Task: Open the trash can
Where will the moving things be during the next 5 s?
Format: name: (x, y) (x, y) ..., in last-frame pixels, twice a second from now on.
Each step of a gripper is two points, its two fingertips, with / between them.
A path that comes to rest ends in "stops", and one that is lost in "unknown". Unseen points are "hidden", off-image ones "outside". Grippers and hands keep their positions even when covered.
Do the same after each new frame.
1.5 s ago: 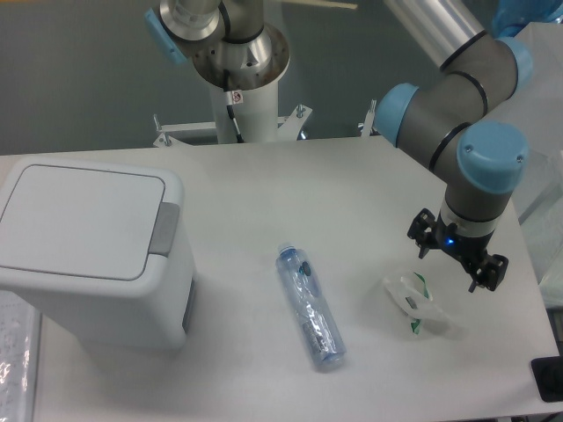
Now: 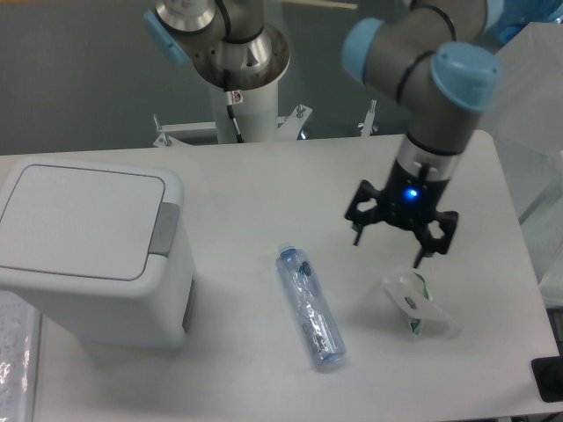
white trash can lid: (80, 222) (80, 222) (80, 222) (80, 222) (80, 222) (80, 222) (80, 222) (59, 211) (32, 197) (11, 186) (11, 186)
gripper: (413, 262)/(358, 242) (354, 237)/(291, 216) (254, 239)/(190, 209) (239, 248)/(176, 219) (229, 257)/(168, 228) (225, 263)/(166, 235) (224, 265)/(164, 236) (225, 266)/(165, 237) (225, 266)/(165, 238) (237, 269)/(173, 239) (341, 293)/(278, 273)

